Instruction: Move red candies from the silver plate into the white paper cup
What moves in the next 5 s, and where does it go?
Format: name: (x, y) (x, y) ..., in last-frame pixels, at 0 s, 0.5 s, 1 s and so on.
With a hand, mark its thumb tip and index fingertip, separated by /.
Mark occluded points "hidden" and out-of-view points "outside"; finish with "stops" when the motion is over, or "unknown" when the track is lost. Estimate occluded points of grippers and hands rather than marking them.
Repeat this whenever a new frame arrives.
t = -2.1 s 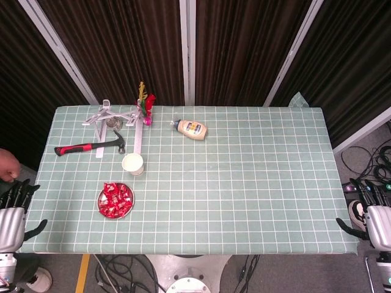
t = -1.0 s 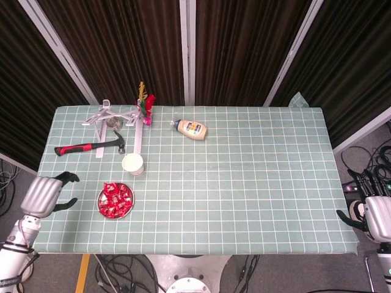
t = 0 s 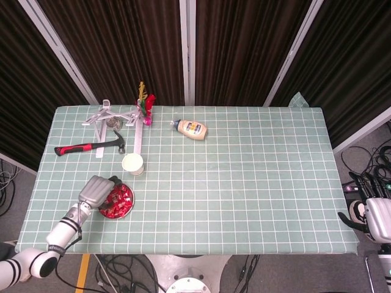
red wrapped candy: (114, 193) (114, 193) (115, 194) (117, 188) (125, 164) (134, 164) (134, 168) stops
red wrapped candy: hidden hidden hidden hidden (109, 188) (109, 188) (109, 188) (109, 188) (109, 190) (109, 195) (110, 199)
left robot hand: (112, 203)/(121, 184) (114, 200)/(120, 187) (116, 197)/(120, 189) (119, 191)/(120, 185) (127, 167)/(128, 161) (131, 167)/(137, 153) (119, 182)/(126, 160) (108, 204)/(114, 183) (108, 205)/(112, 187) (108, 205)/(112, 189) (111, 205)/(114, 194)

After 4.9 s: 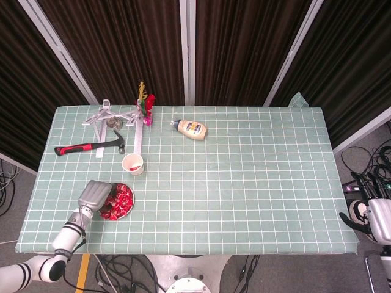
red wrapped candy: (110, 199) (110, 199) (113, 177) (129, 159) (135, 166) stops
left robot hand: (111, 205)/(114, 193) (112, 203)/(114, 195) (116, 179)/(117, 173) (130, 162)/(133, 155) (130, 171)/(137, 156) (115, 186)/(121, 165) (118, 204)/(130, 186) (119, 208)/(128, 195) (117, 207)/(126, 196) (119, 204)/(125, 197) (118, 200)/(123, 191)

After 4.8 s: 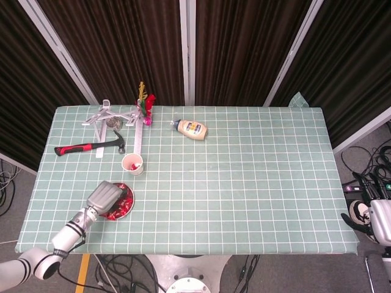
red wrapped candy: (121, 200) (117, 189) (131, 162) (134, 163) stops
red wrapped candy: hidden (111, 198) (111, 198) (111, 198) (111, 198) (111, 198) (112, 199) (114, 200) (115, 201) (116, 199) (122, 181)
left robot hand: (119, 203)/(124, 197) (115, 195)/(120, 184) (128, 168)/(133, 158) (127, 168)/(132, 154) (120, 175)/(126, 157) (106, 203)/(112, 183) (107, 210)/(114, 191) (111, 208)/(116, 193) (113, 206)/(116, 195) (115, 203)/(116, 195) (120, 184)/(122, 177)

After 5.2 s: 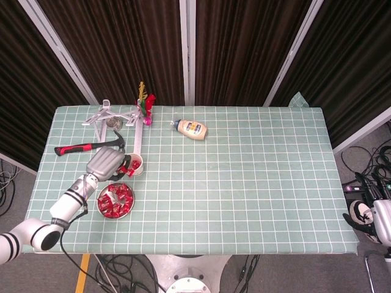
red wrapped candy: (126, 171) (133, 161) (137, 160) (131, 166) stops
red wrapped candy: (104, 200) (104, 200) (104, 200) (104, 200) (104, 200) (104, 200) (104, 199) (105, 198) (107, 190) (123, 164) (131, 164)
left robot hand: (124, 173)/(127, 167) (130, 163)/(134, 156) (133, 159)/(137, 153) (125, 162)/(130, 152) (106, 174)/(110, 159) (103, 200)/(108, 184) (104, 205)/(109, 191) (105, 202)/(107, 193) (107, 193)/(107, 185) (123, 167)/(123, 161) (132, 168)/(136, 157)

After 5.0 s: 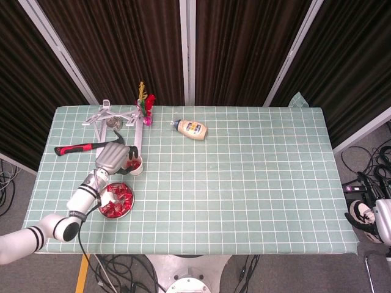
red wrapped candy: (112, 189) (112, 189) (112, 189) (112, 189) (111, 189) (112, 180) (127, 161) (131, 164) stops
left robot hand: (132, 168)/(136, 157) (116, 168)/(122, 149) (104, 194)/(111, 178) (110, 195)/(114, 185) (111, 193)/(113, 184) (111, 184)/(113, 176) (126, 165)/(128, 157) (125, 166)/(133, 150) (109, 190)/(113, 175) (120, 210)/(126, 195) (124, 211)/(130, 199)
right robot hand: (345, 214)/(358, 173) (344, 213)/(356, 172) (342, 214)/(354, 173) (342, 214)/(353, 173) (342, 214)/(353, 173) (339, 216)/(347, 175) (334, 218)/(339, 177) (335, 218)/(340, 177) (330, 216)/(335, 175) stops

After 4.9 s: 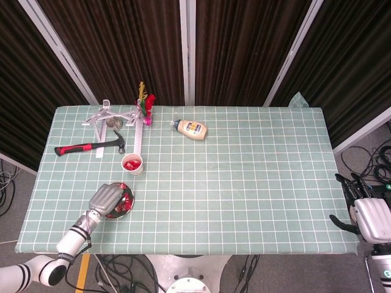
red wrapped candy: (127, 204) (123, 204) (122, 205) (122, 205) (117, 191) (125, 166) (134, 161) stops
left robot hand: (125, 212)/(131, 199) (121, 210)/(126, 198) (119, 209)/(123, 199) (120, 209)/(123, 200) (116, 196)/(117, 187) (123, 170)/(125, 162) (128, 167)/(131, 159) (119, 180)/(121, 170) (114, 195)/(118, 181) (115, 202)/(121, 188) (116, 203)/(119, 190)

